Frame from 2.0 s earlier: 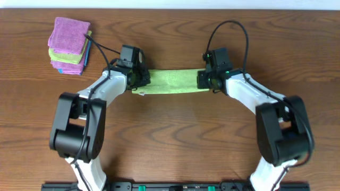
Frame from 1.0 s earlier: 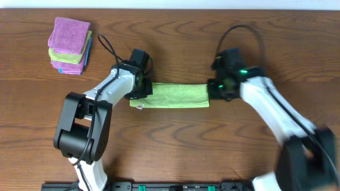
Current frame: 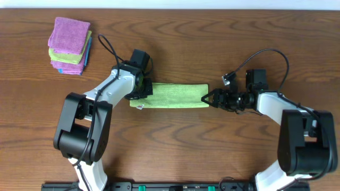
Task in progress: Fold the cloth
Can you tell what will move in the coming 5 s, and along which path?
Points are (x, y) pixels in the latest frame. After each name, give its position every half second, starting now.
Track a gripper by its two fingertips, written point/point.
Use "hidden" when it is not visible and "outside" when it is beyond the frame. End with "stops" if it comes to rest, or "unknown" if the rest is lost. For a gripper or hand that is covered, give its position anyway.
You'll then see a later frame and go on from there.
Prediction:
light green cloth: (169, 95) (169, 95) (170, 100) (184, 98) (184, 99) (179, 99) (178, 99) (178, 99) (179, 99) (178, 100) (173, 103)
robot's left gripper: (144, 95)/(145, 95) (144, 95)/(145, 95) (145, 101)/(145, 101) (123, 97)/(123, 97) (113, 120)/(114, 120) (110, 120)/(114, 120) (110, 117)/(116, 116) (132, 113)/(152, 107) (152, 110)/(168, 102) (158, 110)/(173, 100) (165, 108)/(165, 108)
robot's right gripper: (202, 99)/(212, 103) (198, 99)/(205, 102) (203, 99)/(203, 99) (230, 90)/(230, 90) (188, 97)/(188, 97) (161, 101)/(172, 98) (164, 102)/(172, 101) (198, 91)/(198, 91) (206, 92)/(206, 92) (195, 96)/(195, 96) (190, 98)/(190, 98)

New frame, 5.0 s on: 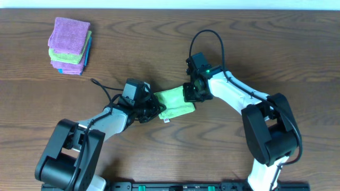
light green cloth: (173, 103) (158, 84) (78, 23) (49, 25) (52, 25) (58, 22) (62, 21) (64, 26) (65, 29) stops
robot's left gripper: (165, 108)/(165, 108) (151, 82)/(152, 82) (49, 28)/(49, 28) (44, 30)/(44, 30) (48, 21)/(48, 21) (61, 23)/(61, 23) (59, 23)/(59, 22) (63, 35)/(64, 29) (63, 45)/(60, 27) (73, 59)/(70, 41) (65, 70)/(75, 53)
robot's right gripper: (190, 98)/(190, 98) (211, 88)/(211, 88) (216, 86)/(216, 86) (216, 92)/(216, 92) (216, 92)/(216, 92) (213, 91)/(213, 91) (209, 91)/(209, 91) (208, 91)/(208, 91) (207, 91)/(207, 91) (204, 95)/(204, 95) (204, 94)/(204, 94)

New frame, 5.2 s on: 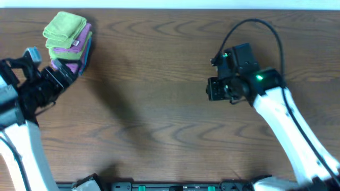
robot's left gripper: (68, 79)/(83, 65) (79, 97)/(99, 87) (78, 99)/(99, 90) (72, 102)/(103, 101) (83, 115)/(110, 113) (83, 119)/(109, 116) stops
robot's right gripper: (207, 91)/(211, 91) (208, 100)/(236, 97) (208, 100)/(236, 97) (209, 100)/(236, 97) (209, 100)/(236, 97) (209, 100)/(236, 97) (209, 100)/(236, 97) (209, 100)/(236, 97) (242, 93)/(276, 87) (254, 120)/(287, 121) (243, 127)/(272, 127)

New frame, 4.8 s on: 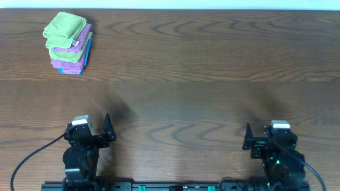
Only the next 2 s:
robot's right gripper: (248, 125)/(278, 126) (239, 129)/(268, 128) (238, 131)/(265, 130) stops

